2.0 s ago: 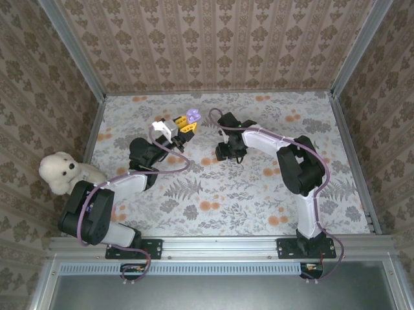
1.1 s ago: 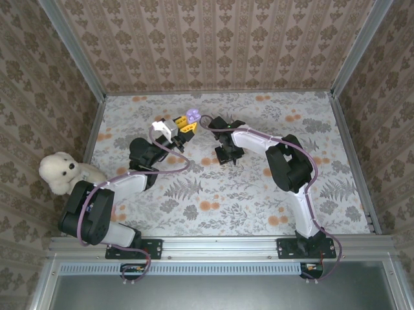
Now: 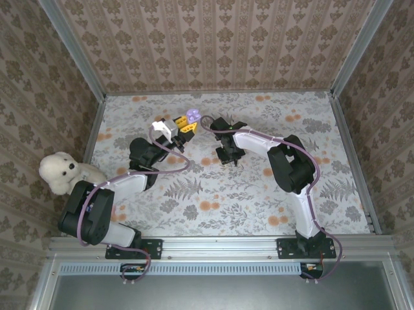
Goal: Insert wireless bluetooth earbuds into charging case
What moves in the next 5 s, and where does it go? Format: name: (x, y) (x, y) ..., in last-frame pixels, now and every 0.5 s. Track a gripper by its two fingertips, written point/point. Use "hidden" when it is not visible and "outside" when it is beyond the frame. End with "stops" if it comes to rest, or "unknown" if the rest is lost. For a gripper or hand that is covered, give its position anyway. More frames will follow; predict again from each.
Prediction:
purple earbud charging case: (193, 116) (193, 116) (193, 114) (193, 113) (198, 114) (211, 115) (218, 113) (222, 112) stops
robot's left gripper: (192, 118)/(195, 121) (192, 118)/(195, 121) (192, 116)/(195, 119) (192, 114)/(195, 117) (197, 116)/(200, 119) (211, 116)/(213, 120) (218, 115)/(220, 119) (221, 112)/(223, 116) stops
robot's right gripper: (227, 160)/(233, 158) (228, 159)/(232, 158) (234, 160)/(237, 159) (235, 142)/(238, 142) (235, 119)/(238, 119) (236, 102)/(239, 102) (237, 93)/(240, 93) (233, 96)/(236, 96) (230, 100)/(233, 100) (225, 104)/(228, 104) (223, 106)/(226, 106)

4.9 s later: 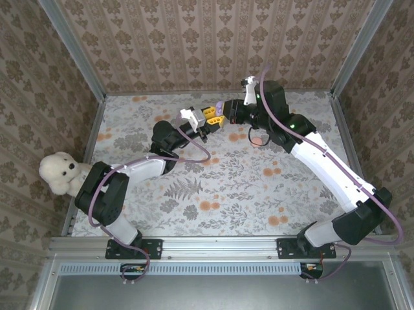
purple earbud charging case: (221, 109) (221, 110) (221, 111) (221, 112) (221, 115) (222, 120) (224, 130) hidden (223, 143) stops
robot's left gripper: (221, 110)/(223, 113) (221, 109)/(223, 113) (220, 110)/(222, 114) (220, 113)/(222, 117) (222, 118)/(224, 121) (218, 112)/(220, 114) (224, 136)/(226, 135) (222, 145)/(225, 143) (210, 145)/(225, 137) (173, 119)/(194, 117) (129, 130)/(153, 130)
robot's right gripper: (224, 105)/(227, 105) (221, 105)/(228, 105) (222, 95)/(235, 95) (220, 88)/(233, 90) (223, 108)/(233, 108) (241, 117)/(252, 120) (248, 127)/(259, 131) (248, 127)/(260, 131) (248, 124)/(261, 128) (264, 111)/(288, 118) (284, 131)/(308, 133)

